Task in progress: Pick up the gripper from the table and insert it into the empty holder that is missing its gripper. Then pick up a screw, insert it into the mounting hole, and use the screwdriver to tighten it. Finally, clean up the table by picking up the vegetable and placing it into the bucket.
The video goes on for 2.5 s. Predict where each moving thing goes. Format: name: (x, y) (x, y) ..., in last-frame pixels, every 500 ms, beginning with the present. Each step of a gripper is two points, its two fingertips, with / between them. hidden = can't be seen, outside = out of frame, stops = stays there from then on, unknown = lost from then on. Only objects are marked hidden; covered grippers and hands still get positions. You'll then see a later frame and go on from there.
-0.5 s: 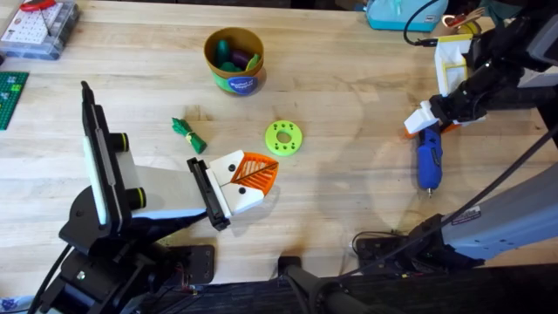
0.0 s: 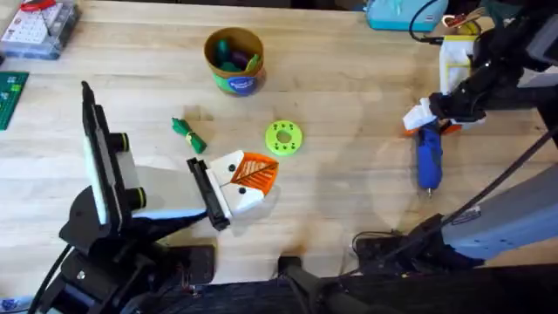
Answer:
right gripper: (405, 133)/(439, 133) (425, 119)/(463, 125) (408, 136)/(446, 143) (410, 135)/(443, 143) (412, 134)/(439, 143) (414, 133)/(436, 143)

